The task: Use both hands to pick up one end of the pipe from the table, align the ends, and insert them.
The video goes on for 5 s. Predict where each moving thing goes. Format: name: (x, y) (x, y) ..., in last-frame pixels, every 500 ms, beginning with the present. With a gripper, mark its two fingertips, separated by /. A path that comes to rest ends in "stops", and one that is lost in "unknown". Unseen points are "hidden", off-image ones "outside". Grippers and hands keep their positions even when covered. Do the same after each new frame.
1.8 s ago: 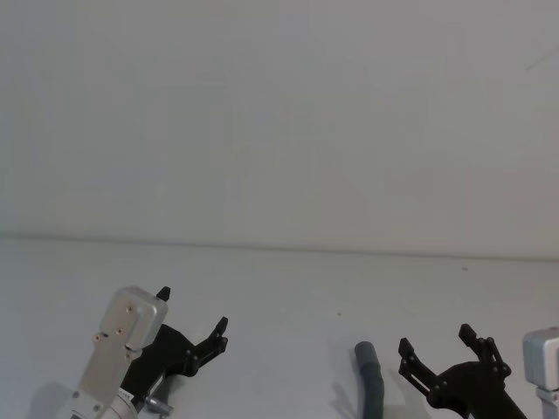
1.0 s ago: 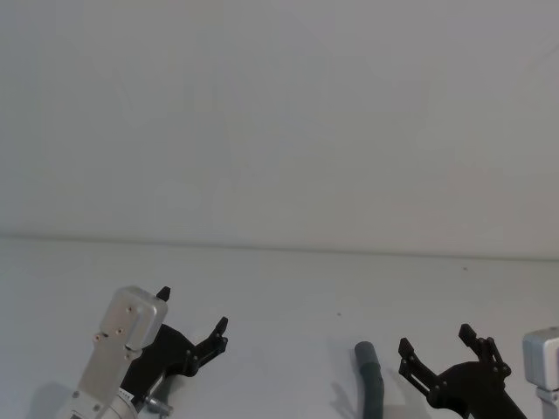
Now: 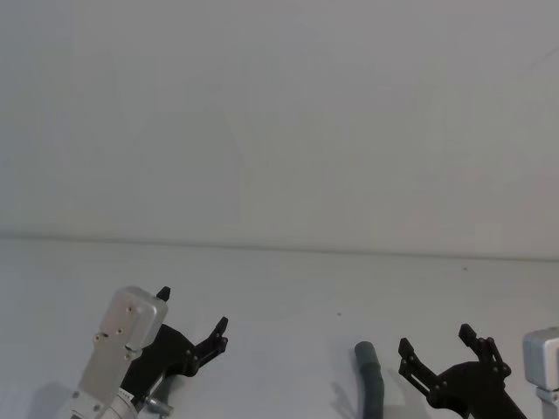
robot's left gripper: (171, 290)/(226, 321) (171, 290)/(226, 321) (171, 290)/(226, 321) (170, 291)/(225, 322) (150, 311)/(206, 336) (121, 347)/(181, 366) (114, 367)/(173, 385) (107, 372)/(165, 391) (113, 364)/(170, 381) (119, 357)/(175, 373) (129, 357)/(183, 374)

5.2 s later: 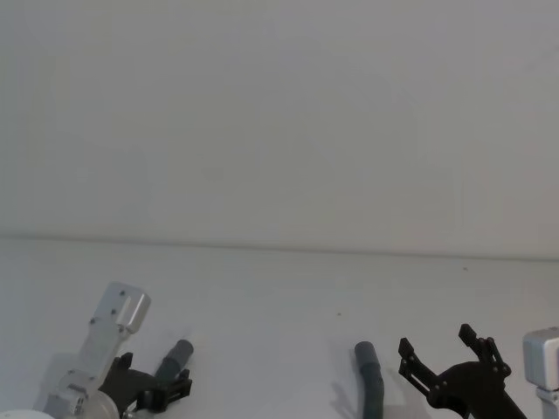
robot's left gripper: (134, 355)/(187, 373) (141, 358)/(192, 378) (145, 360)/(193, 379) (158, 365)/(181, 374) stops
robot's right gripper: (400, 342)/(459, 326) (400, 342)/(459, 326) (400, 342)/(459, 326) (400, 342)/(459, 326) (400, 342)/(459, 326) (400, 342)/(459, 326) (398, 346)/(457, 330) (385, 369)/(443, 354) (374, 380)/(430, 365) (368, 380)/(424, 367) (358, 376)/(413, 364)

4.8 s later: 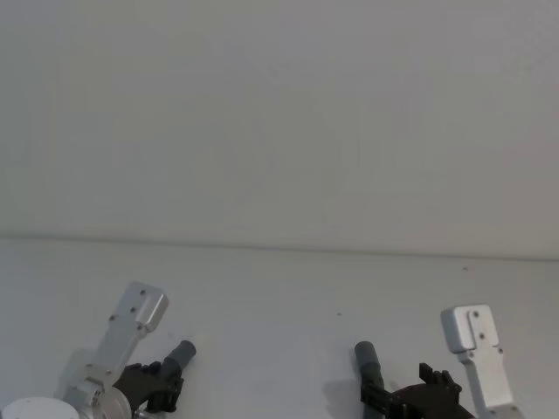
gray corrugated pipe: (371, 383) (371, 383) (371, 383) (371, 383) (371, 383) (371, 383) (370, 383) (368, 381) (368, 380) (363, 372) (358, 362)
robot's right gripper: (362, 377)/(417, 365) (353, 377)/(408, 365) (351, 381)/(405, 372) (347, 382)/(401, 374) (345, 385)/(399, 375) (343, 386)/(397, 376) (352, 384)/(386, 377) (362, 382)/(376, 379) (363, 382)/(376, 380) (363, 382)/(376, 380) (358, 375)/(370, 372)

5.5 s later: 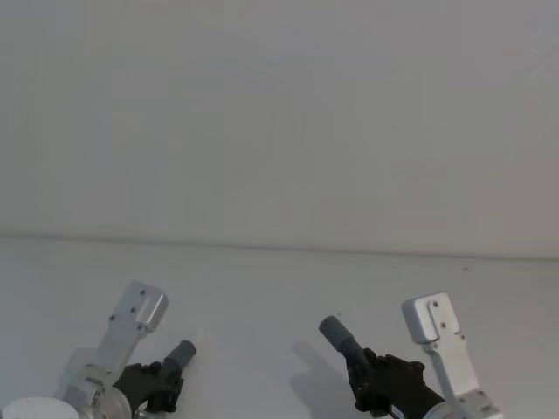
gray pipe with white connector: (172, 369) (172, 369) (172, 369) (172, 369) (172, 369) (172, 369) (176, 359) (184, 344) (188, 347) (189, 361) (192, 373)
gray corrugated pipe: (353, 353) (340, 374) (328, 396) (322, 409) stops
robot's left gripper: (162, 366)/(177, 372) (162, 366)/(177, 373) (161, 366)/(177, 373) (161, 366)/(177, 373) (162, 366)/(177, 373) (162, 366)/(177, 373) (166, 357)/(181, 365) (177, 339)/(190, 351) (181, 342)/(191, 358) (176, 359)/(184, 377) (185, 366)/(192, 385)
robot's right gripper: (348, 358)/(360, 353) (340, 368)/(350, 360) (331, 411)/(339, 399) outside/(334, 410) stops

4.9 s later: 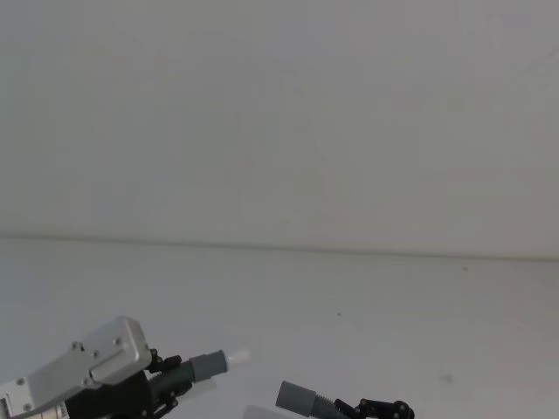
gray pipe with white connector: (190, 373) (196, 376) (200, 379) (208, 377) (216, 378) (217, 381) (219, 379) (223, 375) (225, 374) (226, 374) (228, 378)
gray corrugated pipe: (321, 408) (326, 404) (335, 395) (333, 395) (334, 394) (338, 391) (338, 386) (337, 380) (339, 381) (341, 385) (343, 385)
robot's left gripper: (183, 365)/(190, 384) (191, 368)/(198, 387) (194, 371)/(200, 390) (203, 368)/(209, 387) (212, 367)/(217, 387) (213, 374)/(217, 394) (212, 365)/(217, 385) (218, 364)/(223, 384) (221, 367)/(225, 387) stops
robot's right gripper: outside/(332, 409) outside/(335, 406) (338, 409)/(344, 395) (336, 408)/(343, 394) (337, 407)/(343, 392) (340, 402)/(346, 388) (340, 401)/(346, 387) (339, 392)/(345, 378) (340, 386)/(346, 372) (342, 395)/(347, 381) (346, 397)/(351, 382)

